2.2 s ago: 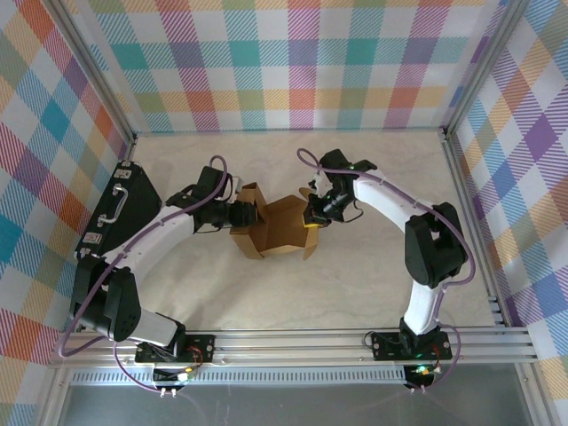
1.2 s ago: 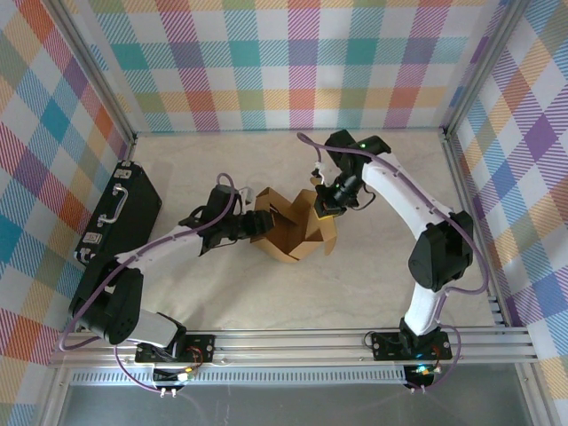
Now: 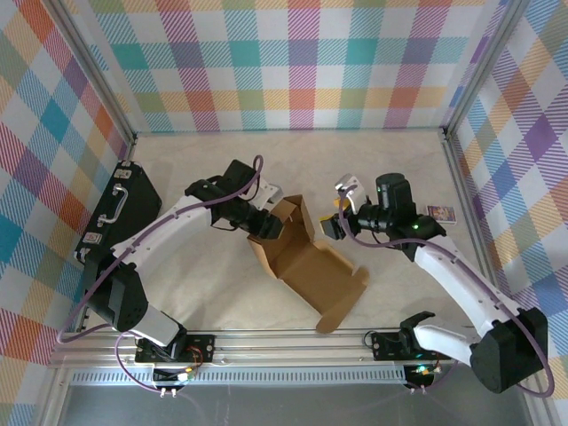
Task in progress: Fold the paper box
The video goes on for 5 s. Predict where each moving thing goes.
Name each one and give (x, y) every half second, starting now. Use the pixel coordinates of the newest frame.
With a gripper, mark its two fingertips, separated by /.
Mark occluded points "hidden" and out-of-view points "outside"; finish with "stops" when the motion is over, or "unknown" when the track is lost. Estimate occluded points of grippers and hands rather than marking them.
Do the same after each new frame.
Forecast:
brown cardboard box: (304, 262) (304, 262) (302, 258) (299, 250) (298, 245) (297, 243) (296, 242) (296, 241) (299, 247) stops
robot's left gripper: (269, 228)/(280, 233) (273, 231)/(283, 237) (272, 225)/(282, 231) (270, 215)/(279, 222) (269, 211)/(278, 218) (269, 210)/(277, 217) (266, 209)/(274, 215) (266, 208)/(275, 214) (270, 214)/(278, 221) (272, 216)/(283, 225) (270, 213)/(284, 223)
robot's right gripper: (320, 220)/(334, 204) (316, 224)/(324, 210) (309, 214)/(313, 200) (305, 214)/(305, 201) (300, 219)/(299, 207) (313, 200)/(315, 188) (292, 213)/(293, 202) (288, 209)/(291, 202) (290, 218)/(296, 210) stops

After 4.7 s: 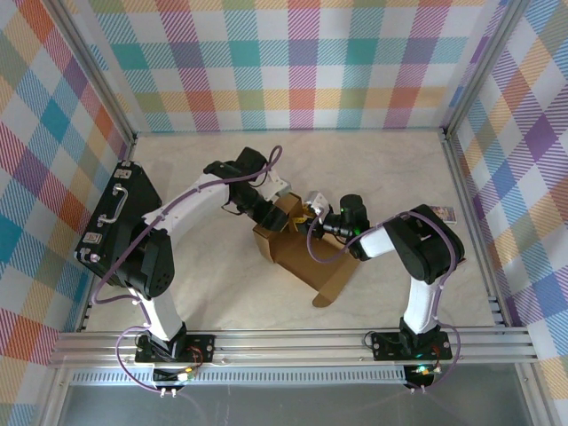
brown cardboard box: (304, 248) (298, 246) (297, 241) (295, 237) (293, 238) (291, 240) (289, 242) (286, 242) (286, 240) (290, 236) (293, 236)
robot's left gripper: (271, 218)/(283, 227) (269, 210)/(284, 221) (264, 209)/(280, 220) (256, 207)/(273, 219) (257, 207)/(272, 218) (258, 211)/(270, 221) (257, 210)/(267, 218) (256, 208)/(268, 216) (258, 208)/(269, 214) (257, 206)/(269, 213) (263, 207)/(274, 214)
robot's right gripper: (292, 219)/(298, 210) (292, 217)/(297, 209) (288, 211)/(294, 200) (286, 205)/(292, 195) (285, 206)/(291, 195) (283, 208)/(289, 196) (281, 208)/(286, 195) (280, 208)/(284, 196) (279, 207)/(283, 196) (277, 201)/(281, 191) (274, 200)/(277, 193)

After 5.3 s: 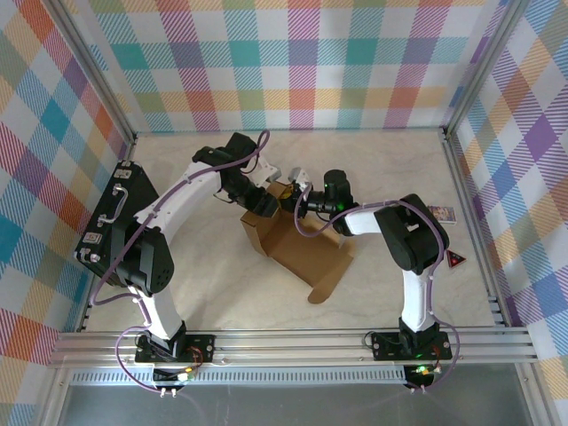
brown cardboard box: (295, 239) (294, 240) (290, 241) (292, 235) (292, 233) (292, 230) (293, 229) (292, 226) (294, 226) (293, 234) (293, 239)
robot's left gripper: (262, 207)/(274, 213) (262, 206)/(274, 212) (261, 203)/(273, 210) (262, 200)/(274, 207) (263, 198)/(275, 205) (262, 196)/(274, 203) (261, 195)/(274, 201) (261, 193)/(273, 199) (261, 194)/(273, 200) (260, 201)/(272, 207) (258, 207)/(270, 213)
robot's right gripper: (275, 198)/(276, 194) (278, 196)/(279, 195) (279, 206)/(281, 202) (279, 197)/(282, 193) (279, 194)/(280, 193) (278, 191)/(279, 191) (278, 189)/(279, 188) (278, 186)/(278, 185) (278, 185)/(278, 184) (276, 194)/(290, 179) (287, 204)/(301, 186)

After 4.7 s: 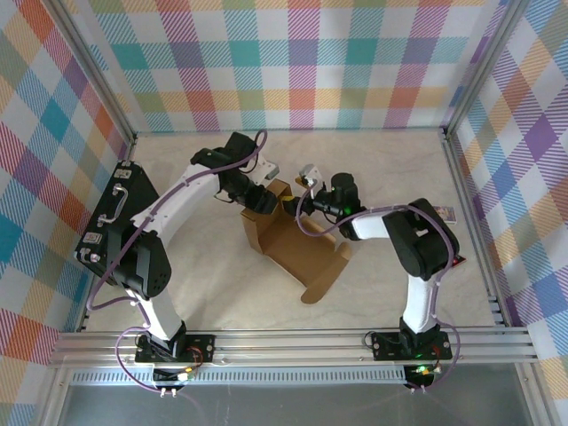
robot's left gripper: (260, 203)/(272, 209) (257, 208)/(270, 213) (262, 212)/(275, 219) stops
robot's right gripper: (282, 197)/(296, 181) (293, 206)/(309, 190) (321, 201)/(335, 202) (307, 230)/(311, 230) (303, 242)/(306, 242) (305, 241)/(306, 241) (305, 227)/(309, 228) (294, 275)/(297, 275) (284, 283)/(288, 283) (290, 268)/(294, 268) (288, 266)/(293, 267)

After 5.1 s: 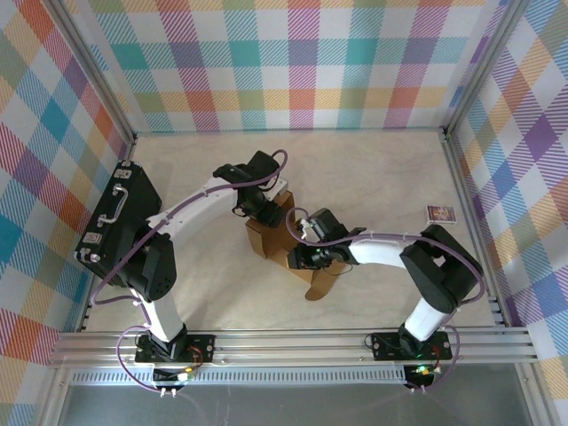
brown cardboard box: (294, 242) (294, 243) (294, 243) (293, 243) (292, 241) (289, 237) (286, 234) (285, 232) (286, 231) (287, 233) (288, 238)
robot's right gripper: (289, 264)/(295, 264) (306, 241)/(319, 239) (348, 255)/(365, 259) (338, 250)/(348, 254) (327, 247)/(335, 251) (320, 245)/(327, 249) (315, 234)/(322, 237) (306, 226)/(313, 228) (303, 226)/(310, 227) (308, 235)/(316, 235) (316, 248)/(325, 249)

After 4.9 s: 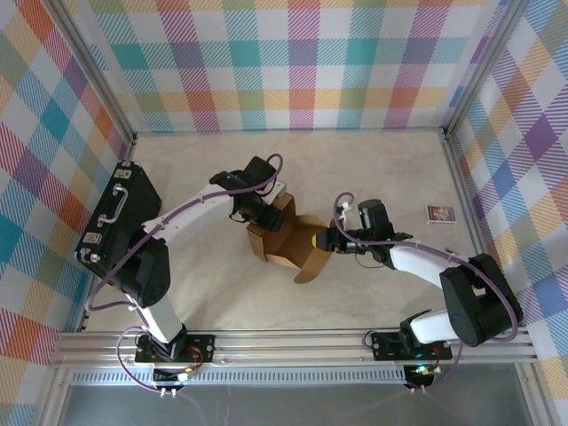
brown cardboard box: (288, 236) (289, 241) (289, 240) (288, 237) (286, 237) (286, 235) (288, 235) (292, 237) (298, 239) stops
robot's left gripper: (264, 218)/(278, 225) (263, 219)/(277, 225) (264, 220)/(278, 227) (265, 223)/(279, 230) (266, 224)/(280, 231) (269, 227)/(283, 233) (269, 228)/(288, 233) (271, 229)/(294, 234) (276, 234)/(297, 238) (274, 238)/(289, 240) (275, 240)/(288, 241)
robot's right gripper: (312, 242)/(321, 242) (321, 256)/(331, 258) (317, 240)/(326, 242) (312, 230)/(321, 231) (311, 230)/(319, 231) (304, 221)/(313, 222) (301, 218)/(310, 220) (301, 219)/(310, 222) (300, 217)/(310, 221) (299, 214)/(309, 219) (293, 215)/(303, 221)

